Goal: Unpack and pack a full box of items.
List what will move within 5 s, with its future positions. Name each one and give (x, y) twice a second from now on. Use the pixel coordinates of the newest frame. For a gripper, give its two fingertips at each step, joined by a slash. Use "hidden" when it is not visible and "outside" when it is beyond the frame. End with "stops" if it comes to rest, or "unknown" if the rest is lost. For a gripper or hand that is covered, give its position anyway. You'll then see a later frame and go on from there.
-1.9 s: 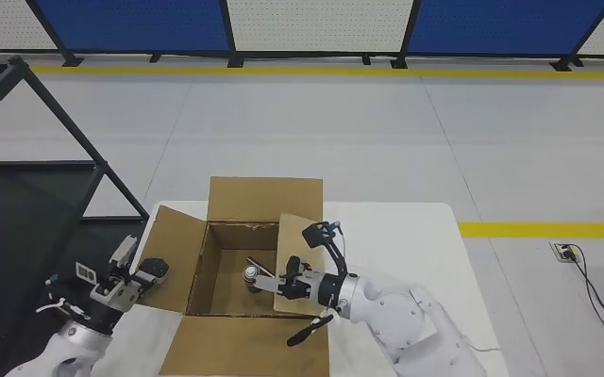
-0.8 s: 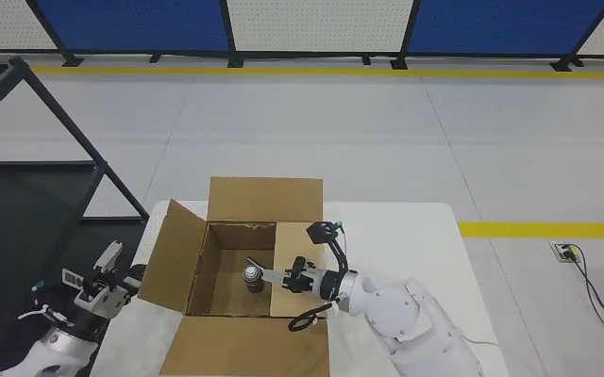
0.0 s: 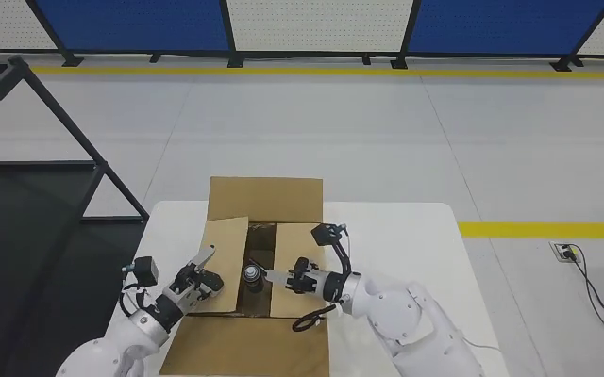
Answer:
robot's left gripper: (216, 279)/(211, 246) (217, 282)/(222, 249) (216, 278)/(214, 245) (195, 261)/(170, 229) (158, 251)/(106, 220) (158, 247)/(109, 216) (176, 220)/(156, 185) (174, 218)/(152, 181) (192, 202)/(187, 167) (195, 200)/(198, 170) (201, 203)/(210, 177)
robot's right gripper: (265, 275)/(298, 267) (260, 285)/(294, 272) (261, 286)/(292, 268) (295, 310)/(316, 280) (331, 348)/(347, 307) (339, 364)/(350, 322) outside/(345, 358) outside/(346, 355) outside outside outside

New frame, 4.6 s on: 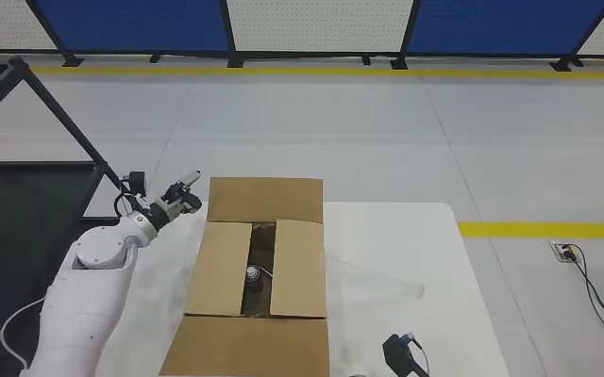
brown cardboard box: (256, 277) (256, 277) (256, 277) (256, 285) (261, 293) (262, 295) (263, 293) (264, 287) stops
robot's left gripper: (195, 200)/(198, 171) (204, 201)/(213, 177) (207, 196)/(212, 173) (211, 195)/(206, 180) (209, 202)/(199, 191) (208, 203)/(197, 195) (205, 204)/(193, 201) (210, 216)/(202, 217) (213, 225)/(209, 229) (216, 235)/(209, 238) (222, 248)/(213, 248)
robot's right gripper: outside outside outside outside outside/(308, 373) outside/(358, 366) outside (308, 367)/(304, 344) (295, 320)/(298, 302) (293, 283)/(307, 279) (295, 276)/(308, 277)

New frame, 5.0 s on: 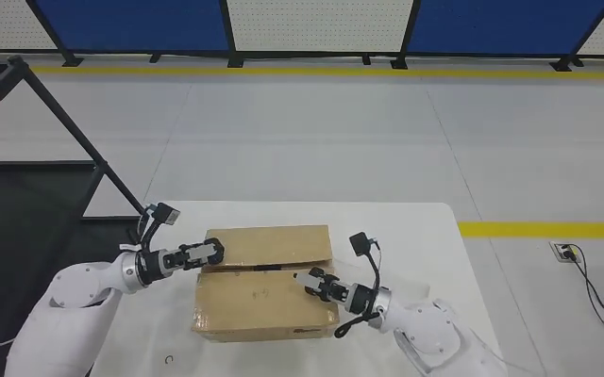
clear tape strip: (380, 280) (380, 280) (380, 280) (380, 280) (380, 280) (380, 280) (380, 280) (380, 279) (381, 273) (383, 265) (385, 258)
robot's left gripper: (222, 248)/(213, 248) (222, 261)/(216, 252) (225, 259)/(214, 246) (226, 269)/(221, 256) stops
robot's right gripper: (295, 276)/(308, 277) (299, 274)/(310, 276) (297, 277)/(310, 279) (297, 276)/(309, 278) (349, 280)/(347, 280) (367, 280)/(363, 289) (381, 274)/(372, 296) (381, 267)/(366, 289) (414, 257)/(387, 271) (423, 240)/(395, 252) (442, 224)/(413, 242)

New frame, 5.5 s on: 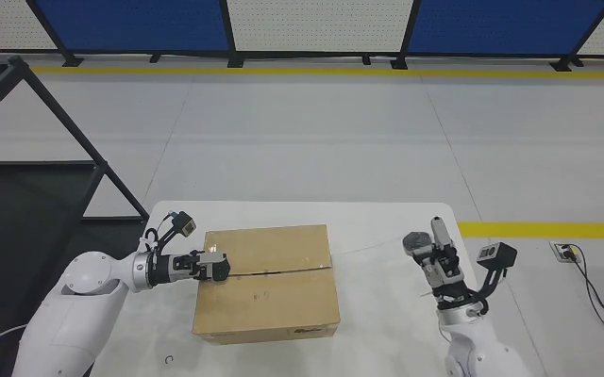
clear tape strip: (386, 252) (374, 245) (362, 238) (350, 231) (333, 233) (319, 235) (308, 235) (298, 237) (282, 249) (269, 261) (267, 266)
robot's left gripper: (227, 268)/(223, 255) (227, 268)/(223, 255) (227, 267)/(222, 253) (217, 270)/(212, 255) (213, 269)/(206, 253) stops
robot's right gripper: (438, 218)/(411, 234) (394, 212)/(381, 226) (347, 204)/(349, 220) (336, 202)/(341, 219) (298, 212)/(316, 225) (273, 218)/(300, 229) (273, 211)/(297, 226) (241, 214)/(274, 228) (214, 229)/(261, 236) (199, 233)/(254, 235) (225, 219)/(267, 230)

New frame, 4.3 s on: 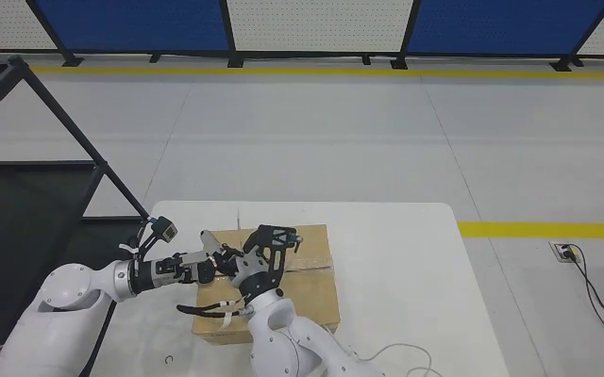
clear tape strip: (270, 258) (268, 264) (265, 270) (263, 274) (261, 277) stops
robot's left gripper: (213, 270)/(206, 254) (213, 270)/(206, 254) (213, 270)/(206, 254) (215, 270)/(209, 253) (215, 270)/(209, 253) (213, 269)/(206, 251) (212, 269)/(203, 250) (194, 269)/(177, 251) (184, 291)/(180, 271) (189, 291)/(190, 275) (194, 286)/(194, 286)
robot's right gripper: (200, 233)/(254, 235) (202, 232)/(255, 235) (254, 209)/(277, 232) (244, 220)/(269, 246) (225, 233)/(256, 257) (217, 257)/(254, 271) (220, 246)/(254, 263) (225, 243)/(257, 262) (232, 234)/(260, 255) (236, 232)/(262, 253) (240, 231)/(265, 253)

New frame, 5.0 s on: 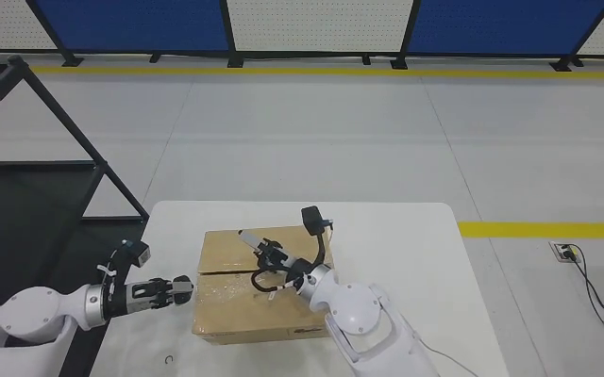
clear tape strip: (259, 281) (258, 275) (258, 264) (260, 260) (263, 255) (267, 249) (271, 243) (272, 240) (267, 241) (260, 241) (260, 242)
robot's left gripper: (194, 286)/(194, 286) (196, 276)/(196, 275) (201, 262)/(201, 262) (208, 254)/(208, 254) (216, 239)/(216, 239) (232, 230)/(232, 229) (239, 208)/(239, 208) (240, 201)/(240, 201) (231, 210)/(231, 210) (211, 207)/(211, 207) (204, 212)/(204, 212)
robot's right gripper: (240, 231)/(265, 253) (260, 219)/(274, 244) (276, 216)/(283, 241) (284, 216)/(288, 241) (297, 215)/(296, 240) (327, 211)/(313, 235) (348, 215)/(328, 237) (355, 215)/(332, 236) (356, 214)/(333, 236) (352, 212)/(330, 234) (345, 212)/(326, 234)

